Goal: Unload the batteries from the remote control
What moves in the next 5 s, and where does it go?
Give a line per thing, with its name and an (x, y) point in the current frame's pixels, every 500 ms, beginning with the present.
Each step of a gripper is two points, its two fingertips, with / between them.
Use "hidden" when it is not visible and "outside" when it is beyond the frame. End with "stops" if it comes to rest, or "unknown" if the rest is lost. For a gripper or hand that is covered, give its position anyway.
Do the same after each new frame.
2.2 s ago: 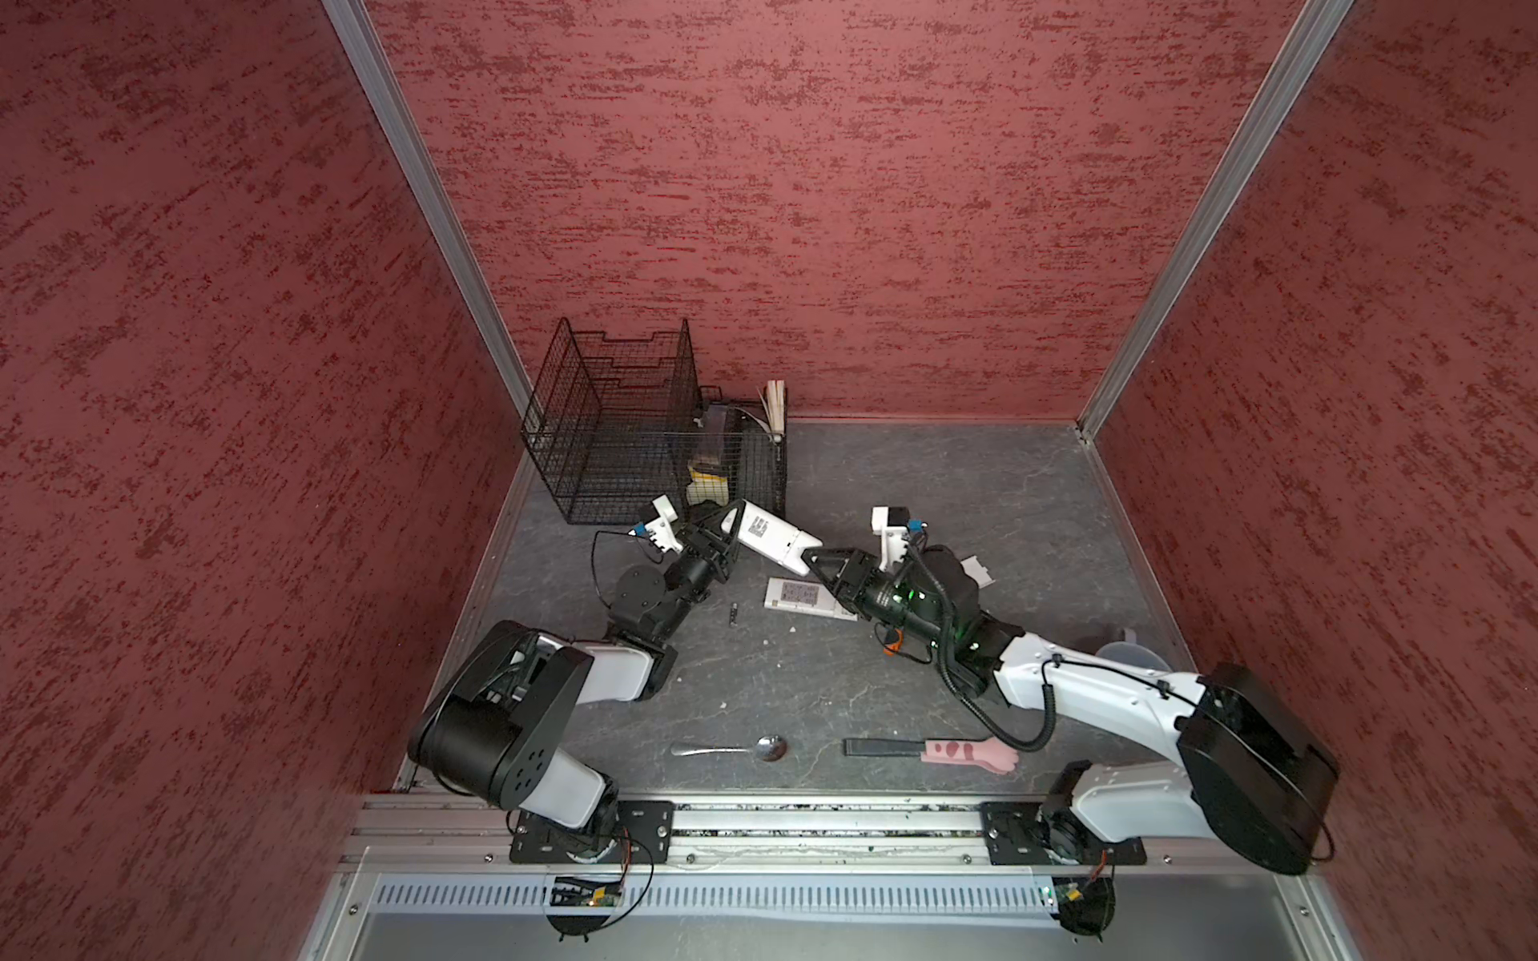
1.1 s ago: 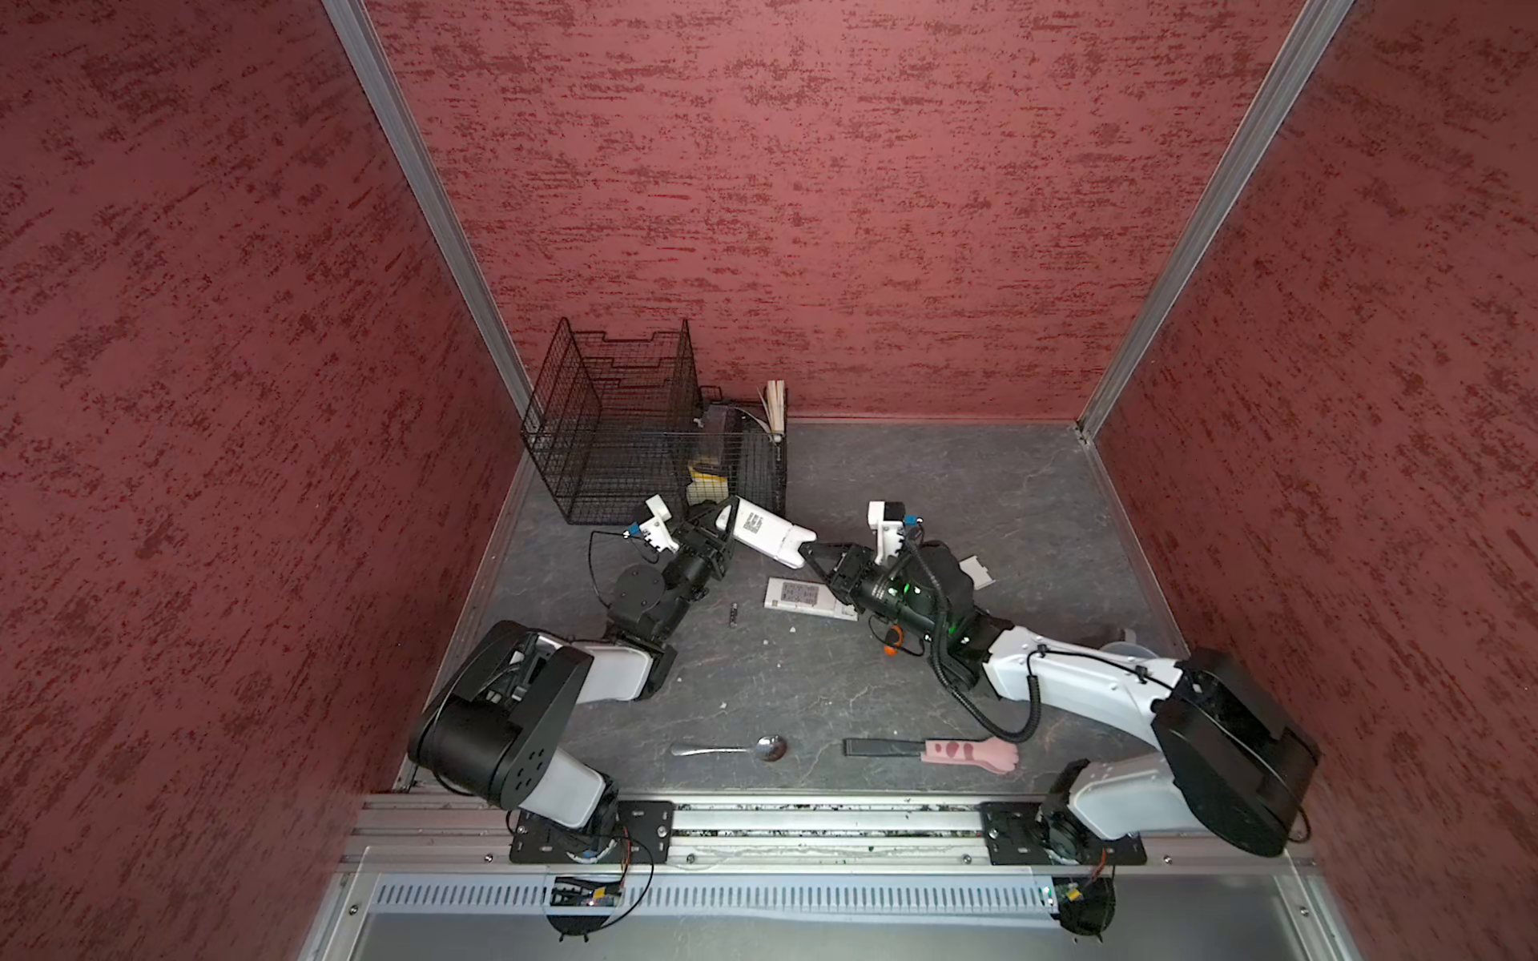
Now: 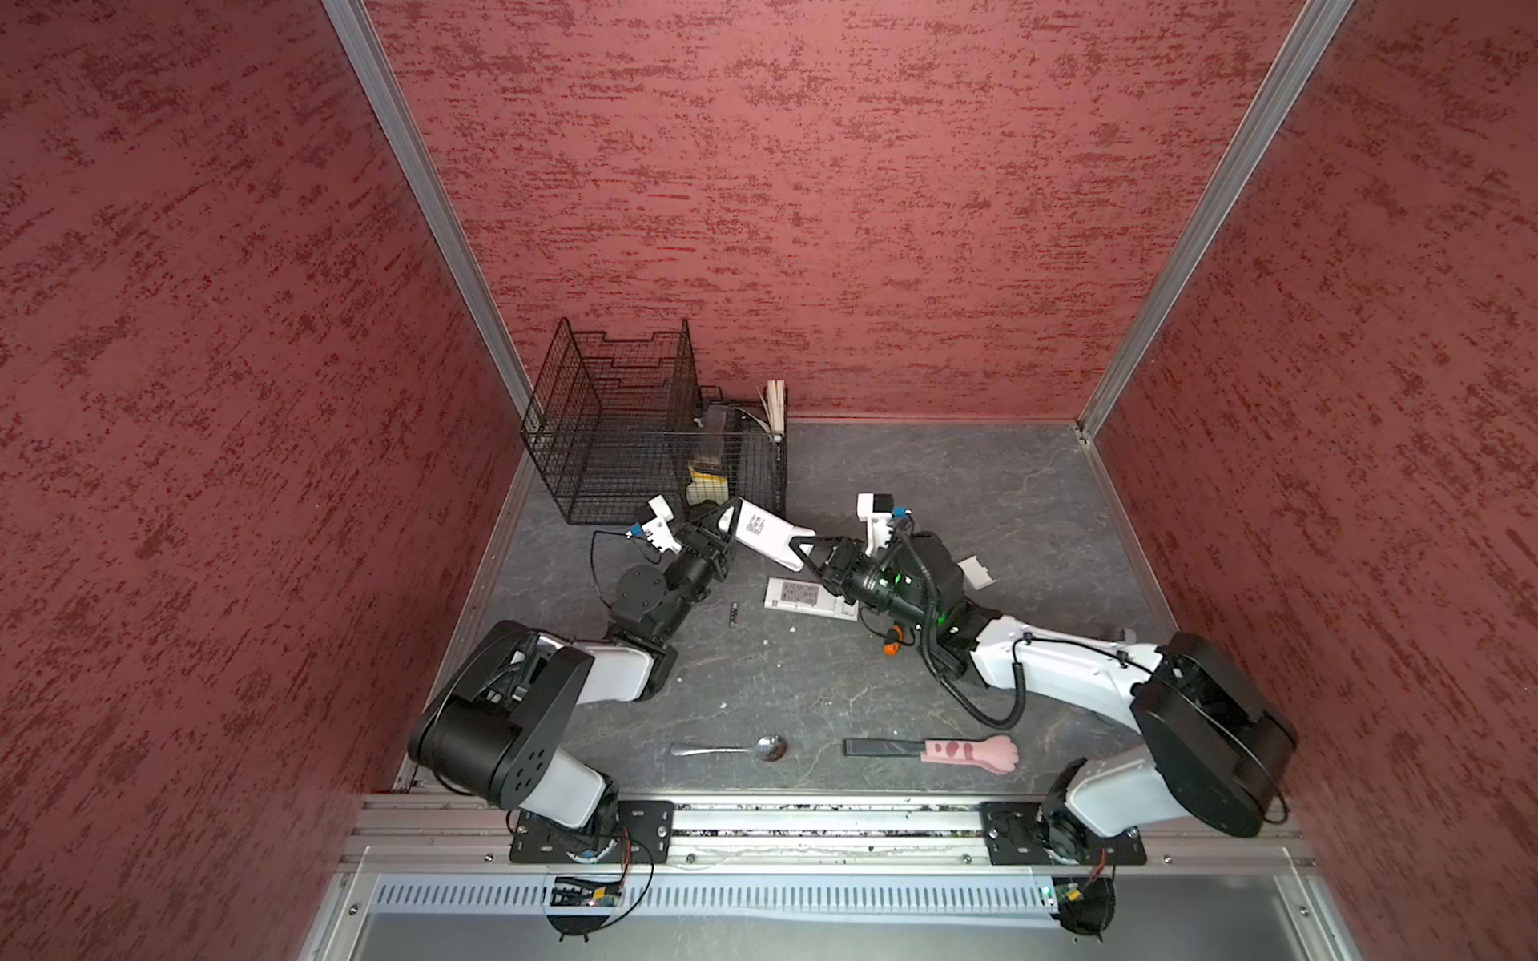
white remote control: (771, 533) (771, 533) (755, 536) (759, 601) (766, 643) (770, 658) (773, 661) (776, 662) (774, 671) stops
white battery cover: (800, 550) (800, 550) (817, 538) hidden hidden hidden hidden (920, 560) stops
robot's left gripper: (741, 505)/(740, 501) (741, 505)/(740, 501) (727, 507)/(726, 503) (737, 564)/(739, 560) (741, 614)/(744, 609) (747, 631)/(751, 626) (749, 631)/(753, 625) (750, 635)/(755, 629) (735, 656)/(747, 640) (711, 677)/(725, 659) (707, 656)/(714, 648)
robot's right gripper: (793, 540)/(795, 544) (791, 540)/(793, 543) (810, 532)/(811, 533) (900, 534)/(904, 536) (921, 560)/(926, 561) (919, 552)/(924, 553) (913, 551)/(928, 554) (914, 533)/(931, 537) (920, 530)/(938, 535) (911, 531)/(928, 536) (852, 622)/(853, 622)

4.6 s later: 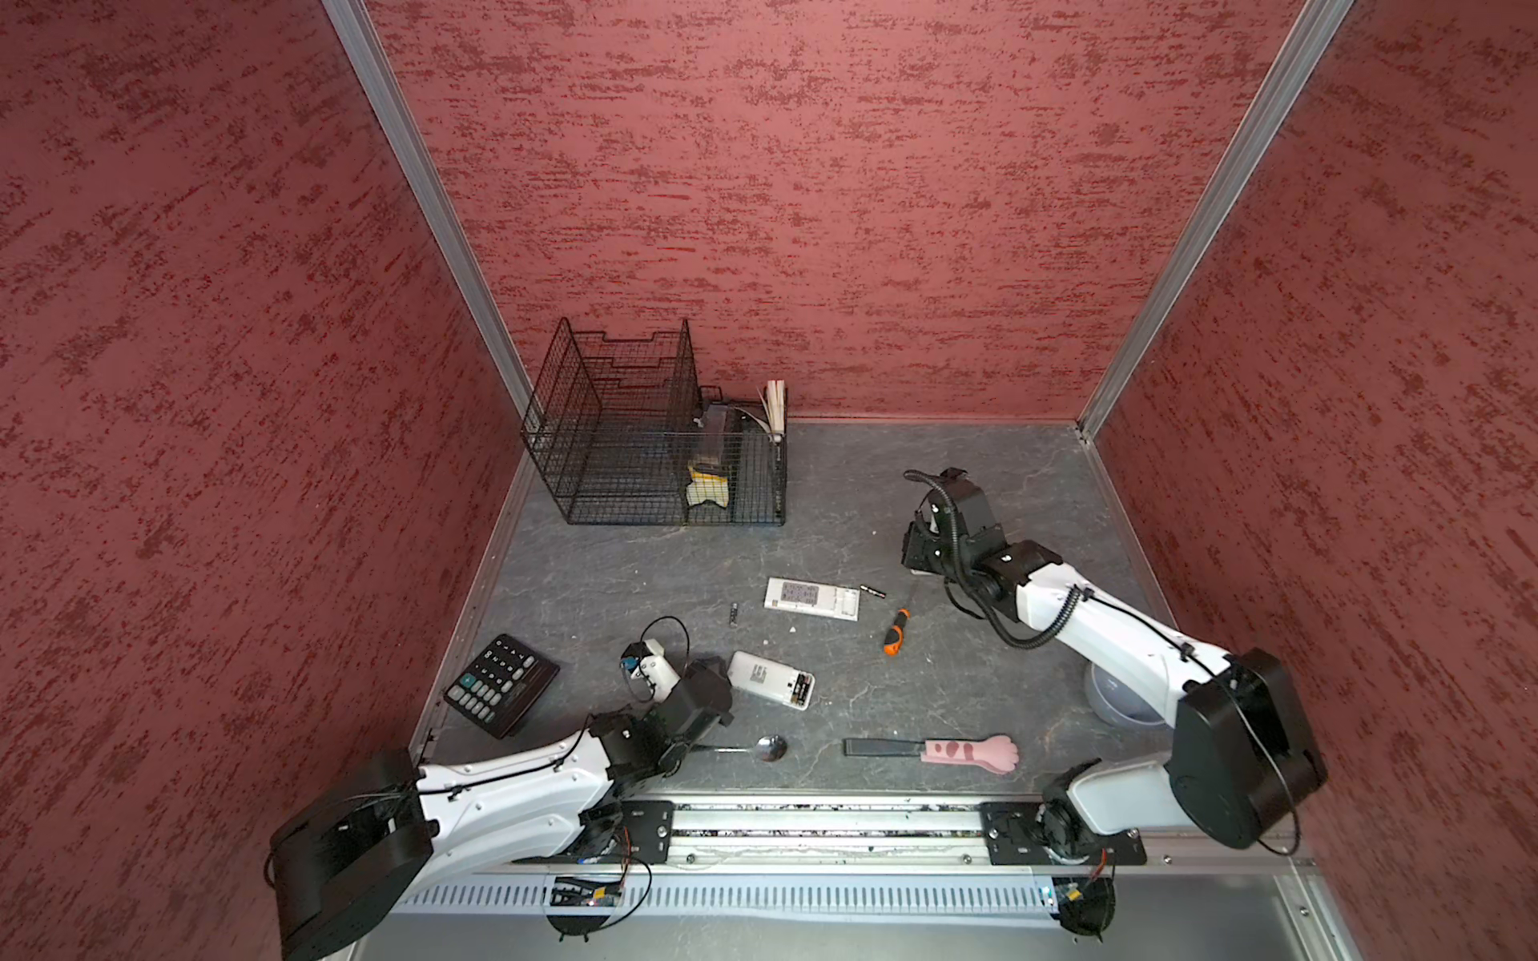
robot's left gripper: (707, 680)/(721, 662) (707, 649)/(714, 641) (704, 639)/(710, 631) (697, 636)/(703, 628) (692, 641)/(699, 631) (689, 639)/(695, 629) (690, 633)/(700, 620) (695, 614)/(706, 601) (697, 615)/(708, 603) (699, 616)/(710, 603) (711, 602)/(725, 588)
robot's right gripper: (906, 538)/(919, 541) (842, 652)/(843, 652) (804, 718)/(805, 717) (801, 729)/(802, 729) (805, 710)/(806, 710) (799, 690)/(800, 690) (823, 658)/(842, 655) (867, 640)/(899, 642) (879, 644)/(911, 647) (887, 636)/(907, 639) (896, 641)/(910, 642)

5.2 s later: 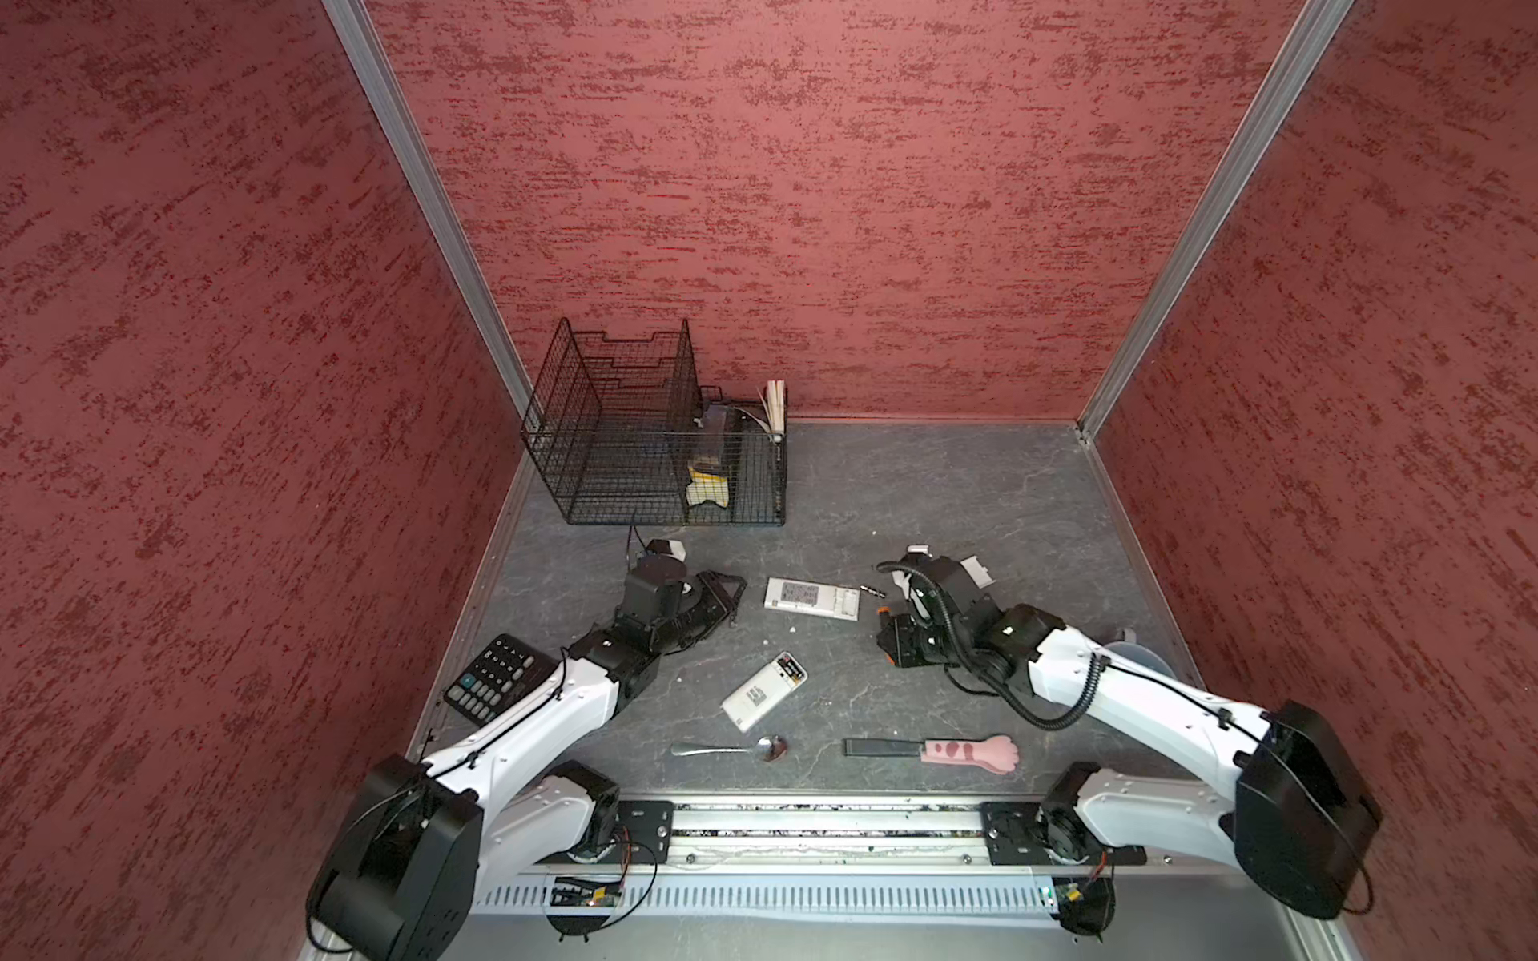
orange and black screwdriver: (887, 625) (853, 622) (851, 620) (844, 613) (839, 608) (817, 562) (814, 539) stops
robot's left gripper: (731, 596)/(745, 583) (790, 576)/(804, 564) (830, 580)/(844, 571) (842, 594)/(853, 588) (846, 591)/(851, 589) (811, 541)/(815, 537) (814, 522)/(817, 517) (822, 522)/(825, 518) stops
robot's right gripper: (880, 640)/(893, 639) (851, 641)/(863, 637) (845, 636)/(856, 632) (839, 629)/(850, 625) (837, 628)/(848, 624) (847, 593)/(867, 590) (825, 556)/(844, 557) (817, 543)/(831, 544) stops

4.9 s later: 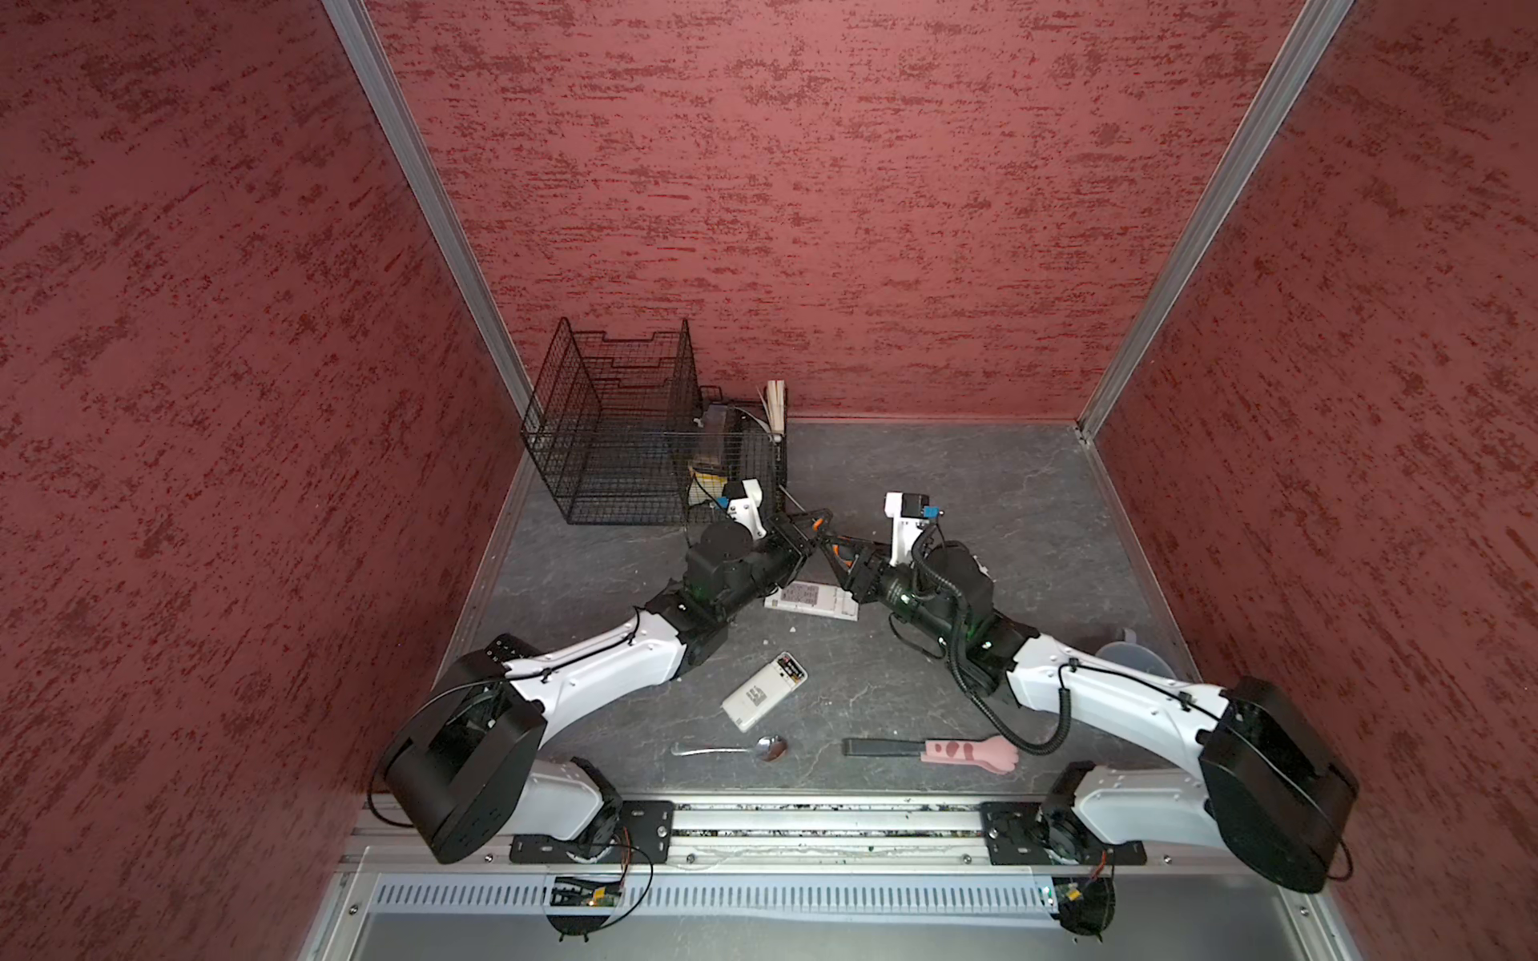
orange and black screwdriver: (824, 533) (824, 536) (824, 539) (824, 546) (837, 547) (845, 577) (843, 630) (844, 671) (860, 690) (846, 687) (836, 682)
robot's left gripper: (828, 519)/(830, 515) (827, 521)/(829, 517) (826, 522)/(829, 517) (830, 529)/(832, 525) (810, 542)/(816, 532) (772, 553)/(783, 538) (730, 592)/(747, 573) (738, 638)/(758, 624) (738, 668)/(755, 661) (729, 671)/(754, 661) (726, 677)/(753, 666)
robot's right gripper: (822, 539)/(836, 539) (824, 538)/(836, 538) (823, 540)/(831, 540) (831, 548)/(839, 548) (838, 552)/(847, 552) (846, 571)/(856, 571) (854, 628)/(864, 625) (844, 679)/(855, 675) (860, 698)/(871, 697) (843, 695)/(855, 694) (832, 689)/(843, 689)

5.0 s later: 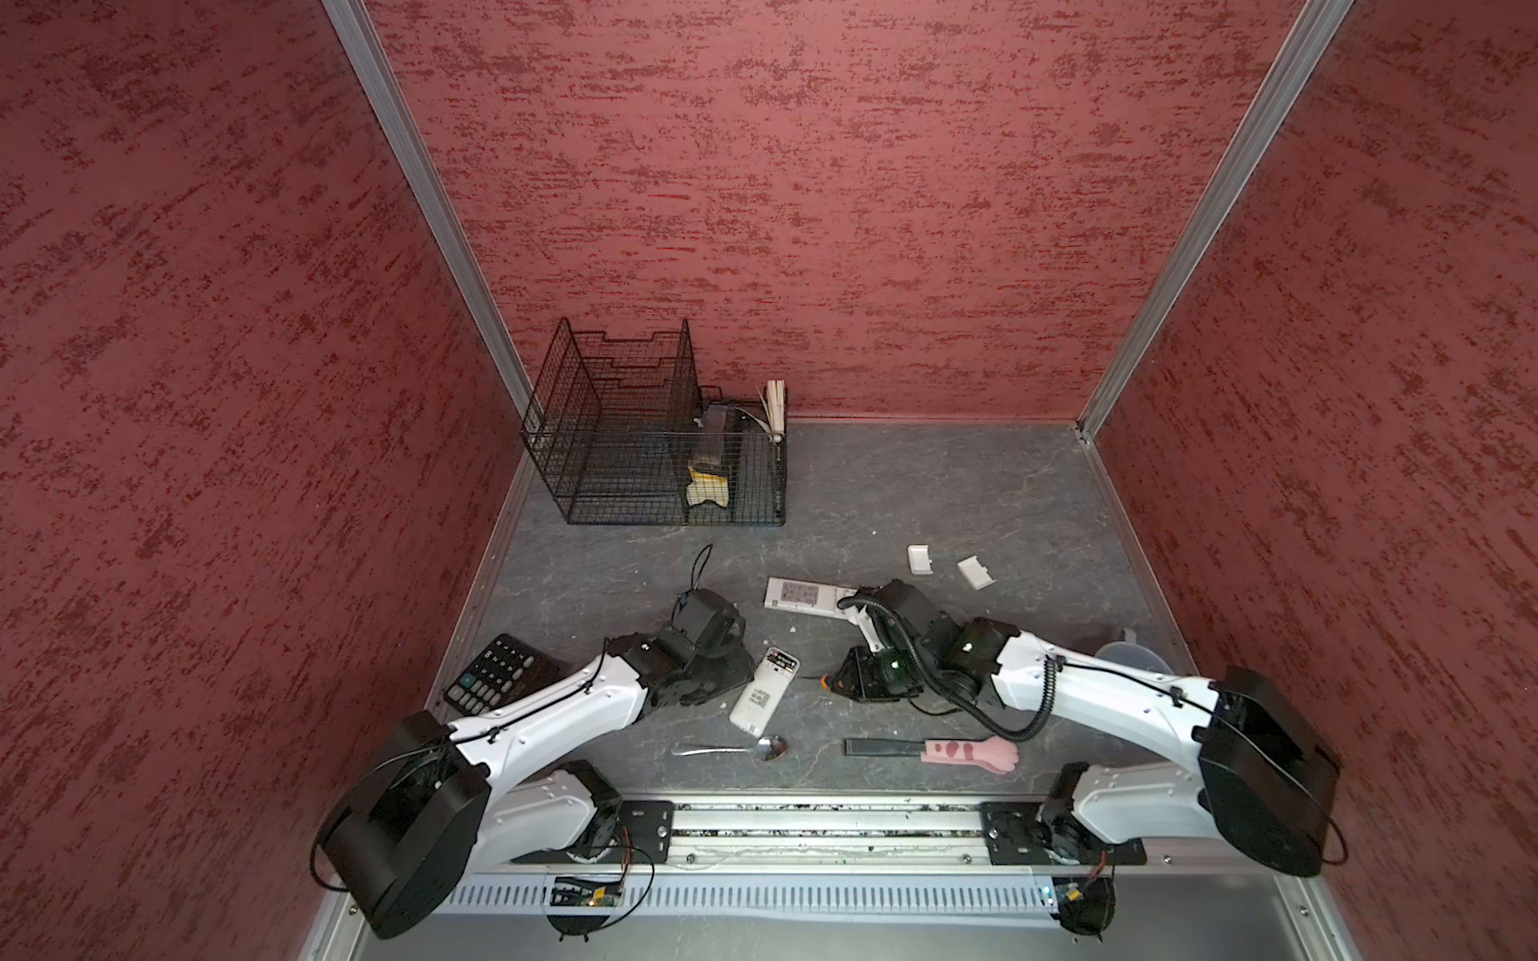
white remote control: (764, 690) (764, 692) (767, 691) (772, 688) (788, 680) stops
orange and black screwdriver: (836, 682) (834, 675) (849, 668) (855, 663) stops
robot's left gripper: (726, 677)/(753, 666) (733, 690)/(770, 685) (745, 693)/(785, 696) (751, 692)/(780, 697) (777, 677)/(806, 686) stops
robot's right gripper: (832, 689)/(843, 689) (831, 681)/(842, 681) (848, 675)/(859, 675) (851, 670)/(862, 670) (867, 668)/(878, 668) (865, 666)/(877, 667) (866, 660)/(877, 662) (861, 663)/(872, 666) stops

